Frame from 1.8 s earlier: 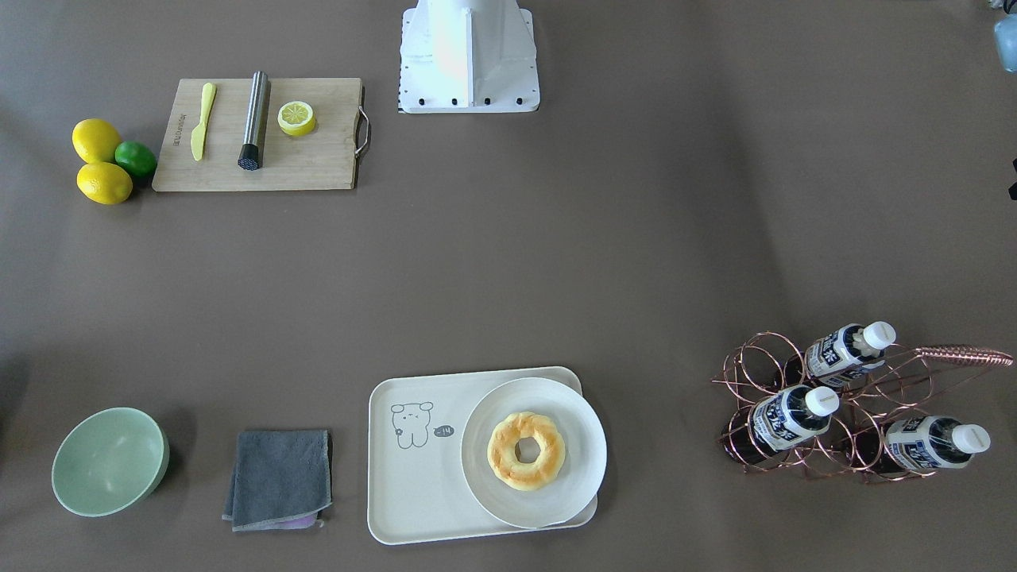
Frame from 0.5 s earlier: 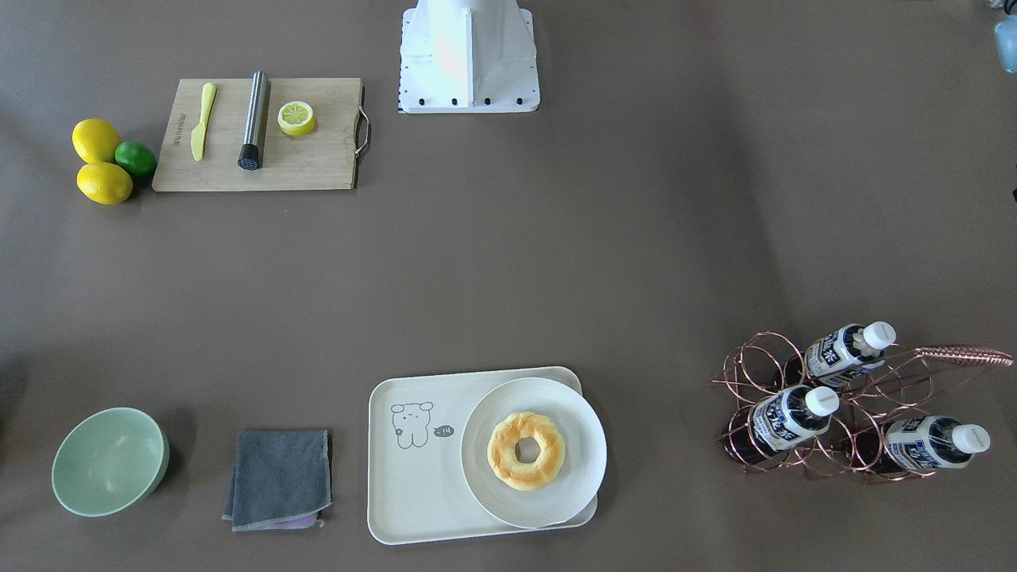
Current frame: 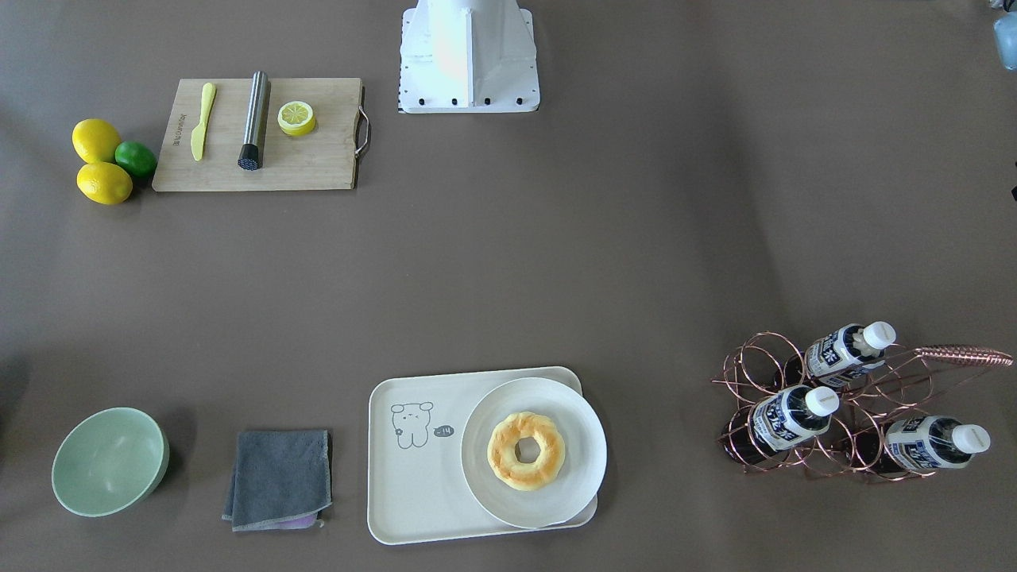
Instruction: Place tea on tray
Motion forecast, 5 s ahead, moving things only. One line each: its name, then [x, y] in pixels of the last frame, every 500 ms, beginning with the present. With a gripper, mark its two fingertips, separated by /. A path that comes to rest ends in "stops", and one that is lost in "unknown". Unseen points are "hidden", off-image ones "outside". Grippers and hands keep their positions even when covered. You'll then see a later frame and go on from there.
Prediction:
robot's left gripper: outside outside/[1013, 193] outside/[1012, 192] outside/[1010, 193] outside/[1010, 193] outside/[1010, 192] outside/[1000, 188] [997, 205]/[932, 188] [937, 242]/[868, 223] [922, 278]/[849, 263] [915, 315]/[842, 301]

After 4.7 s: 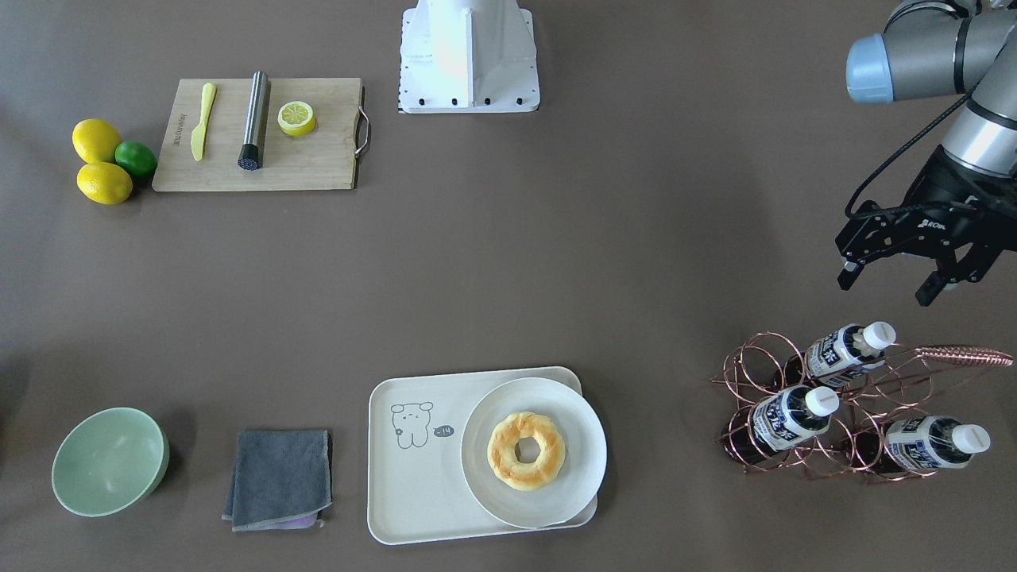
tea bottle with white cap: [836, 356] [836, 356] [836, 356] [836, 356] [836, 356] [836, 356] [837, 356] [839, 356] [843, 356] [857, 345] [897, 311]
tea bottle with white cap: [918, 445] [918, 445] [918, 445] [918, 445] [918, 445] [918, 445] [918, 445] [918, 445] [918, 445] [916, 440] [909, 424]
robot's left gripper: [917, 300]/[844, 285] [915, 322]/[843, 310] [899, 326]/[833, 319] [895, 333]/[830, 326] [898, 336]/[838, 329] [895, 338]/[842, 332] [895, 341]/[858, 337] [892, 341]/[861, 338] [888, 341]/[864, 339] [913, 339]/[888, 337] [982, 291]/[955, 288]

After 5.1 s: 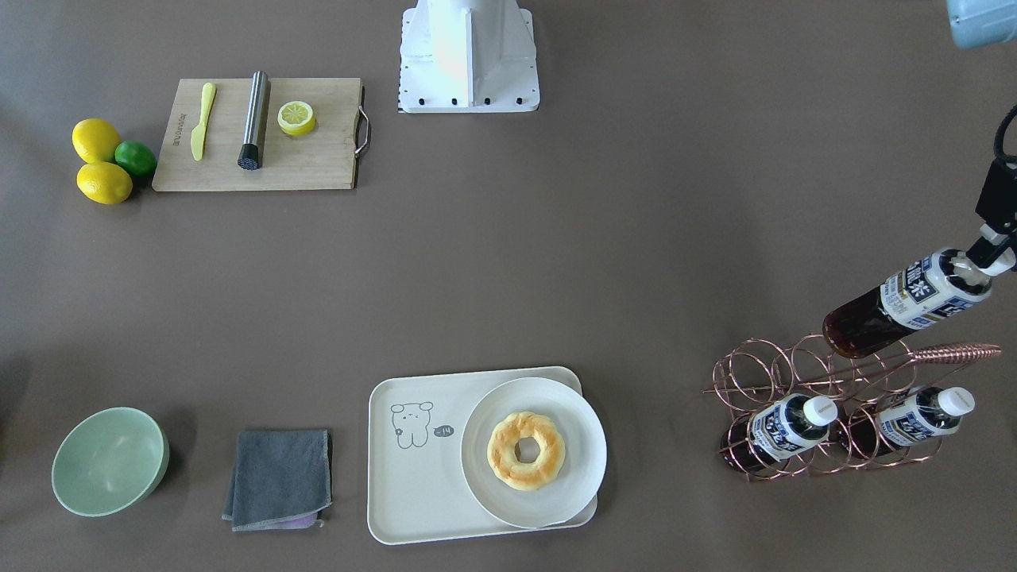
tea bottle with white cap: [907, 302] [775, 267] [642, 233] [520, 202] [489, 203] [466, 203] stops
robot's left gripper: [1001, 269]/[972, 267] [914, 208]/[884, 206] [705, 190]/[676, 191] [529, 160]/[504, 162] [481, 158]/[459, 160] [480, 167]/[458, 168] [488, 165]/[454, 168] [528, 152]/[461, 153] [649, 191]/[578, 188] [809, 250]/[743, 241] [930, 258]/[868, 249]
robot's right gripper: outside outside outside outside outside outside outside outside [57, 207]/outside [282, 201]/[221, 213] [458, 134]/[391, 146]

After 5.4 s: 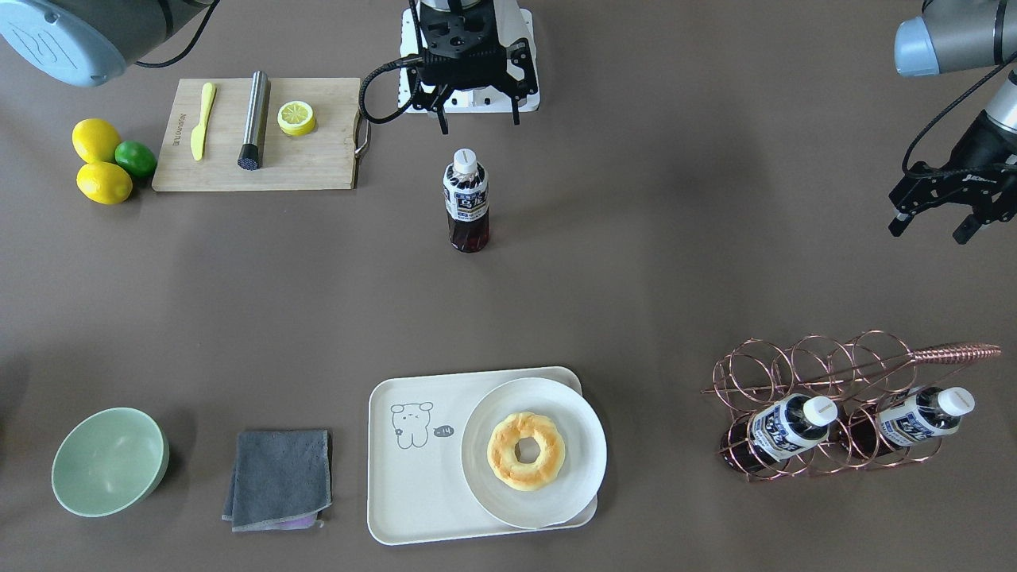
tea bottle with white cap: [466, 203] [466, 203] [466, 203] [465, 204] [464, 209] [448, 278] [417, 407] [411, 426] [407, 438] stops
robot's left gripper: [956, 240]/[895, 233] [960, 237]/[899, 230] [959, 238]/[898, 230] [960, 237]/[899, 230] [961, 236]/[900, 230] [962, 236]/[901, 230] [963, 236]/[902, 229] [963, 233]/[902, 228] [965, 230]/[905, 226] [968, 222]/[909, 217] [968, 220]/[908, 216]
robot's right gripper: [515, 125]/[450, 134] [504, 151]/[440, 157] [497, 162]/[435, 168] [492, 162]/[449, 166] [479, 165]/[456, 167] [452, 208]/[426, 211] [438, 363]/[408, 367] [424, 434]/[394, 439] [437, 424]/[408, 430] [427, 421]/[399, 427] [417, 419]/[387, 425]

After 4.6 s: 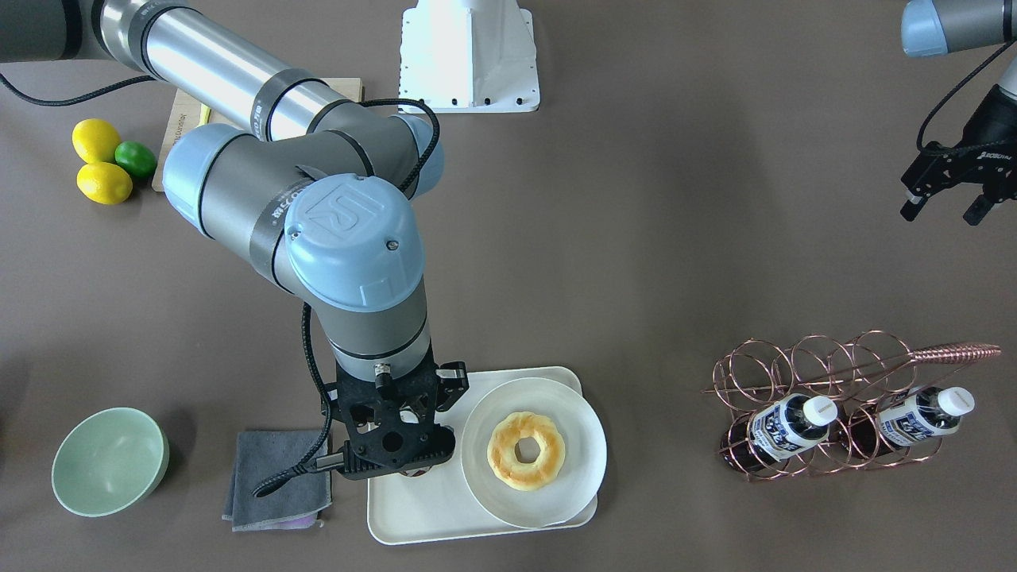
robot's left gripper: [968, 221]/[909, 217] [968, 220]/[908, 215] [969, 219]/[909, 215] [1000, 199]/[941, 189] outside/[968, 178] outside/[987, 184] outside outside outside outside outside
robot's right gripper: [424, 421]/[396, 427] [417, 417]/[381, 424] [391, 411]/[308, 428] [173, 348]/[82, 369] outside outside outside outside outside stops

